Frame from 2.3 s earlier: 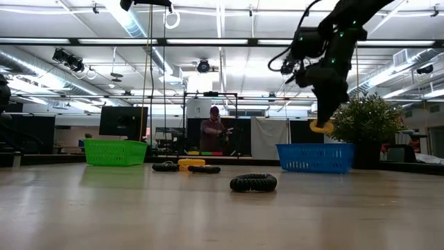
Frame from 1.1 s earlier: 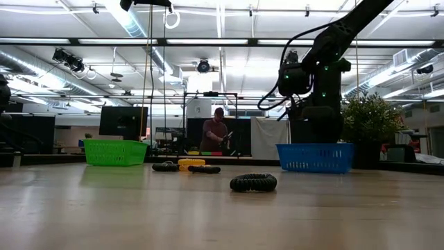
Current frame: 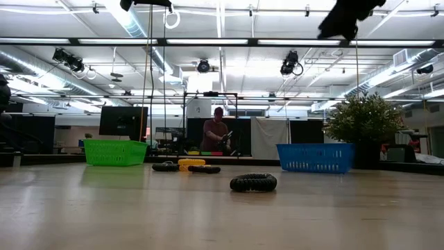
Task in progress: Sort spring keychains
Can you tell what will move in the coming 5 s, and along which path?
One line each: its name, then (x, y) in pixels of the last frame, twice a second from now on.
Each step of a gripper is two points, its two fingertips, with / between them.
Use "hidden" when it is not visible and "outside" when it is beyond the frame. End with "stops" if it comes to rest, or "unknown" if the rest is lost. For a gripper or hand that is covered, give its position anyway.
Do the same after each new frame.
robot's left gripper: (171, 5)/outside (172, 4)/outside (173, 3)/outside (173, 2)/outside (167, 1)/outside outside (150, 1)/outside stops
robot's right gripper: (319, 27)/(318, 35) outside outside outside outside outside (229, 37)/(220, 50) (244, 117)/(236, 124) (256, 171)/(244, 169) (245, 178)/(238, 175) (245, 178)/(245, 178)

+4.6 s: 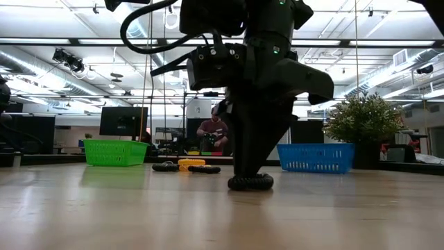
black spring keychain: (250, 182) (250, 181) (264, 182) (264, 182) (246, 182) (239, 182) (235, 182) (230, 183) (228, 183) (230, 136) (236, 85)
robot's right gripper: (244, 178)/(238, 176) (245, 178)/(245, 178) (243, 120)/(243, 120) (272, 170)/(264, 170) (273, 189)/(268, 187) (272, 187)/(272, 187) (249, 163)/(249, 169) (231, 162)/(234, 171) (236, 178)/(238, 183) (232, 180)/(232, 180) (236, 114)/(236, 115)

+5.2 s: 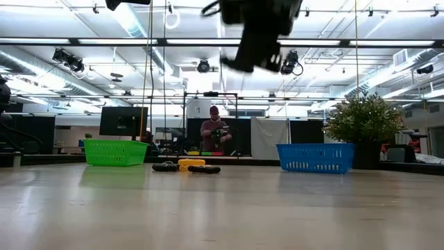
robot's left gripper: (150, 3)/outside (150, 2)/outside outside outside outside outside outside outside outside outside outside
robot's right gripper: (237, 69)/(237, 70) outside outside outside outside outside outside outside outside outside outside

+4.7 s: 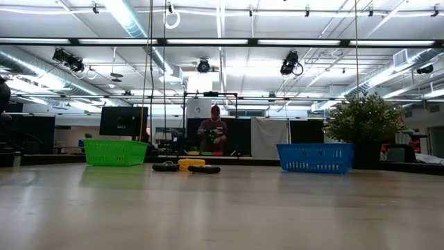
black spring keychain: hidden (123, 1) (127, 22) (132, 57) (126, 103) (120, 137) hidden hidden hidden hidden hidden
robot's left gripper: outside outside (135, 9)/(137, 9) (141, 51)/(142, 51) (132, 102)/(134, 102) (126, 135)/(127, 135) (126, 145)/(128, 145) (125, 148)/(131, 148) (124, 137)/(137, 137) (141, 68)/(151, 61) outside

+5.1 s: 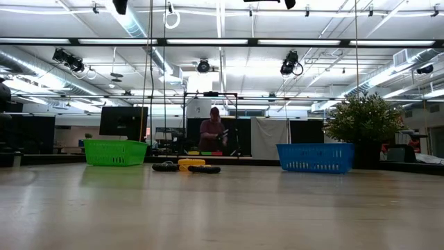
black spring keychain: (164, 167) (164, 167) (164, 167) (164, 167) (164, 167) (164, 167) (164, 167) (163, 167) (161, 167) (161, 160) (167, 126)
robot's left gripper: outside (171, 1)/outside (206, 4)/(206, 2) (194, 61)/(197, 57) (164, 105)/(178, 98) (151, 144)/(166, 140) (149, 164)/(166, 160) (147, 169)/(163, 167) (149, 169)/(157, 168) (152, 169)/(155, 168) (159, 130)/(161, 128)

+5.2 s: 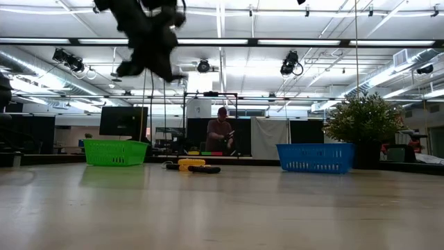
black spring keychain: (174, 77) hidden hidden hidden (135, 18) (136, 30) (138, 30) (140, 65) (131, 96) (121, 135) hidden
robot's left gripper: (170, 81)/(172, 79) outside outside outside (131, 16)/(131, 15) (130, 25)/(131, 24) (132, 22)/(132, 22) (135, 67)/(136, 67) (129, 93)/(129, 93) (119, 130)/(120, 130) (114, 147)/(116, 147)

